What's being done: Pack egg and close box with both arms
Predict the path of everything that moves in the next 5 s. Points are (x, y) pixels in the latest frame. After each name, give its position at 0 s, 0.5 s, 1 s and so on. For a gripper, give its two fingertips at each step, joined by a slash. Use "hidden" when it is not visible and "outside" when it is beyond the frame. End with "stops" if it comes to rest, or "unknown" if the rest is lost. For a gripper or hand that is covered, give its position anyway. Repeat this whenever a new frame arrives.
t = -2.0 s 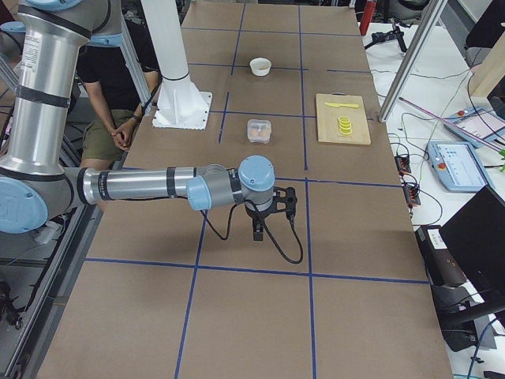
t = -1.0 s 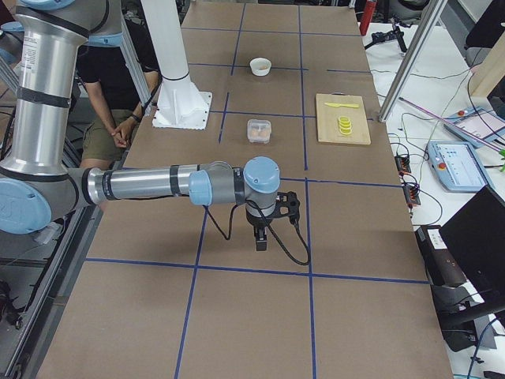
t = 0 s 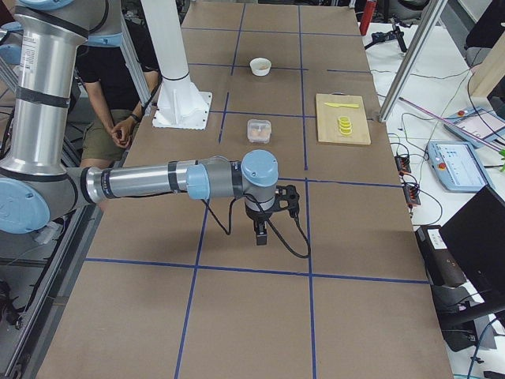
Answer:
right gripper: outside outside outside (279, 31)/(280, 29) (269, 50)/(266, 47) (265, 62)/(261, 60) (263, 68)/(259, 66) stops

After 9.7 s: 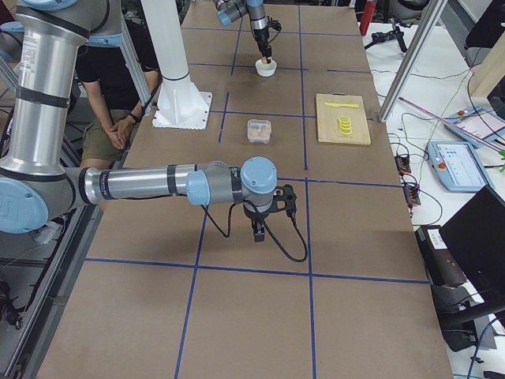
brown egg: (264, 60) (263, 78) (262, 96) (261, 110) (259, 121) (258, 126) stops
left gripper: (259, 242)/(259, 238) (259, 241)/(259, 237) (259, 240)/(259, 237) (259, 239)/(259, 236) (259, 238)/(259, 235) (259, 238)/(259, 235) (260, 231)/(260, 227) (263, 217)/(263, 214) (266, 203)/(266, 199) (266, 166)/(265, 163) (267, 129)/(265, 127)
right gripper: (268, 62)/(264, 59) (268, 81)/(263, 77) (267, 99)/(262, 95) (265, 111)/(260, 108) (262, 119)/(258, 116) (261, 122)/(257, 118) (267, 106)/(264, 102) (278, 76)/(275, 72) (288, 47)/(287, 44) (291, 34)/(289, 31) (293, 21)/(291, 18)

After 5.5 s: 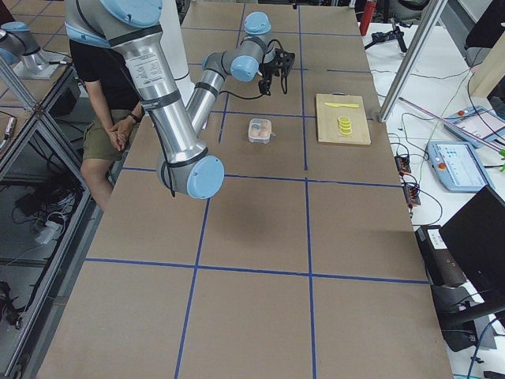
left gripper: (267, 95)/(264, 93) (262, 150)/(261, 148) (256, 203)/(256, 200) (246, 237)/(246, 234) (236, 239)/(236, 236) (235, 242)/(235, 238) (238, 245)/(238, 242) (241, 249)/(241, 246) stops

